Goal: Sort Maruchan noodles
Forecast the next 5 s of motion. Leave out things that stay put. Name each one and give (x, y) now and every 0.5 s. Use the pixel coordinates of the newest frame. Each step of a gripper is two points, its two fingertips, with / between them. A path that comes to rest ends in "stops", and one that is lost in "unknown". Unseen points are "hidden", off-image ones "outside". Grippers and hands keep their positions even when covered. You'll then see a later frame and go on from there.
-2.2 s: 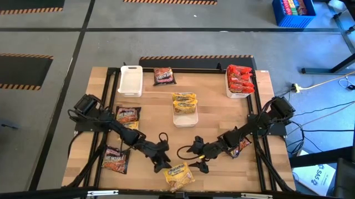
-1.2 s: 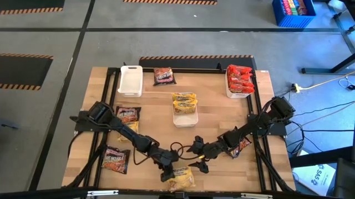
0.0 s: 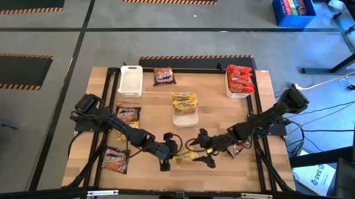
yellow noodle packet: (185, 156) (189, 148) (184, 146) (183, 146) (183, 146) (183, 146) (184, 132) (185, 114) (183, 110) (184, 111) (184, 113)
robot's left gripper: (179, 155)/(179, 155) (180, 148)/(180, 148) (178, 143)/(178, 143) (178, 143)/(178, 143) (178, 143)/(178, 143) (174, 147)/(174, 152) (163, 152)/(162, 157) (166, 153)/(166, 157) stops
robot's right gripper: (192, 160)/(190, 146) (186, 154)/(184, 140) (183, 148)/(183, 134) (183, 150)/(183, 137) (183, 149)/(183, 139) (183, 148)/(183, 143) (187, 141)/(186, 137) (186, 115)/(186, 111) (186, 112)/(186, 108) (186, 114)/(187, 110) (187, 116)/(187, 112)

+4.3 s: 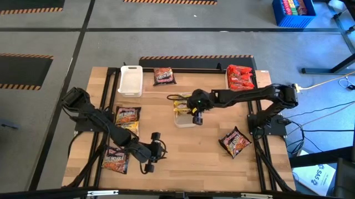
yellow noodle packet: (128, 130) (128, 130) (128, 130) (128, 130) (128, 130) (128, 130) (128, 130) (128, 130) (128, 130) (146, 139) (163, 146)
robot's left gripper: (167, 153)/(166, 158) (167, 153)/(167, 158) (167, 153)/(167, 158) (167, 153)/(166, 158) (167, 153)/(167, 158) (170, 151)/(169, 156) (173, 142)/(173, 151) (130, 128)/(136, 134) (124, 130)/(130, 135) (140, 135)/(144, 142) (159, 142)/(159, 151)
robot's right gripper: (187, 113)/(187, 109) (187, 116)/(187, 112) (187, 116)/(187, 111) (188, 115)/(189, 106) (190, 116)/(190, 107) (198, 142)/(198, 135) (197, 167)/(194, 157) (195, 164)/(192, 153) (195, 156)/(194, 144) (198, 154)/(197, 142) (200, 156)/(198, 145)

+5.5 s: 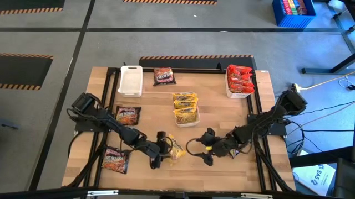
yellow noodle packet: (174, 149) (173, 149) (173, 150) (174, 150) (174, 150) (175, 150) (175, 150) (176, 151) (179, 149) (187, 125) (186, 115)
robot's left gripper: (172, 149)/(170, 157) (164, 152)/(164, 160) (165, 151)/(164, 159) (166, 150)/(165, 159) (167, 151)/(166, 159) (167, 151)/(167, 159) (169, 151)/(168, 160) (161, 147)/(161, 156) (156, 149)/(156, 157) (157, 147)/(157, 155) (157, 146)/(158, 155)
robot's right gripper: (194, 154)/(196, 142) (185, 150)/(188, 142) (182, 154)/(184, 146) (181, 155)/(183, 148) (174, 153)/(176, 146) (173, 153)/(175, 146) (173, 152)/(175, 147) (173, 154)/(174, 150) (178, 151)/(177, 147) (189, 122)/(189, 117) (189, 114)/(189, 108)

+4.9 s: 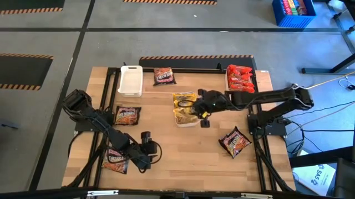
robot's left gripper: (157, 146)/(157, 155) (158, 146)/(158, 155) (159, 146)/(159, 154) (159, 146)/(159, 155) (159, 146)/(159, 155) (159, 146)/(160, 154) (160, 146)/(160, 154) (160, 146)/(160, 154) (164, 138)/(166, 146) (169, 120)/(172, 127) (172, 104)/(175, 111)
robot's right gripper: (189, 114)/(189, 109) (188, 118)/(188, 112) (190, 118)/(189, 113) (190, 120)/(189, 115) (190, 124)/(188, 120) (187, 125)/(186, 120) (186, 128)/(184, 119) (196, 126)/(194, 117) (207, 129)/(208, 120) (205, 124)/(206, 116) (201, 116)/(203, 108)

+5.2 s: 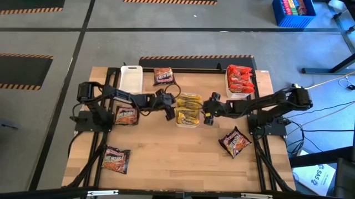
black and orange noodle packet: (128, 116) (128, 116) (128, 116) (128, 116) (134, 119) (141, 121) (143, 122) (152, 127) (160, 132) (169, 137) (173, 139)
robot's left gripper: (173, 101)/(176, 107) (171, 98)/(174, 104) (148, 105)/(152, 111) (126, 110)/(132, 114) (134, 117)/(139, 121) (152, 126)/(155, 132) (153, 128)/(155, 135) (134, 125)/(139, 130) (149, 136)/(151, 143) (160, 141)/(160, 148) (165, 142)/(165, 149)
robot's right gripper: (200, 111)/(203, 103) (204, 102)/(207, 94) (199, 118)/(201, 108) (198, 124)/(200, 114) (198, 125)/(199, 115) (197, 135)/(196, 125) (195, 141)/(193, 131) (194, 142)/(193, 133) (193, 143)/(192, 134) (189, 145)/(190, 138) (183, 142)/(186, 137)

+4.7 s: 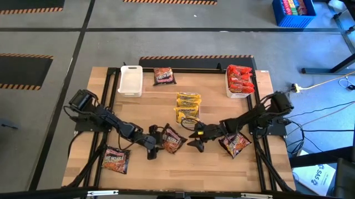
black and orange noodle packet: (172, 139) (173, 139) (174, 141) (173, 143) (171, 144) (170, 142) (169, 138) (168, 136) (165, 131) (158, 118) (147, 99)
robot's left gripper: (163, 141)/(163, 149) (166, 142)/(166, 149) (167, 142)/(167, 150) (163, 145)/(162, 152) (166, 133)/(165, 141) (169, 129)/(168, 138) (165, 133)/(164, 142) (165, 133)/(165, 139) (164, 132)/(164, 136) (154, 113)/(154, 118) (139, 79)/(140, 83)
robot's right gripper: (187, 144)/(189, 138) (180, 143)/(182, 138) (173, 148)/(175, 142) (174, 148)/(175, 145) (176, 149)/(176, 145) (172, 143)/(171, 140) (169, 139)/(169, 135) (168, 139)/(168, 135) (170, 141)/(169, 132) (184, 147)/(183, 136) (193, 139)/(193, 129)

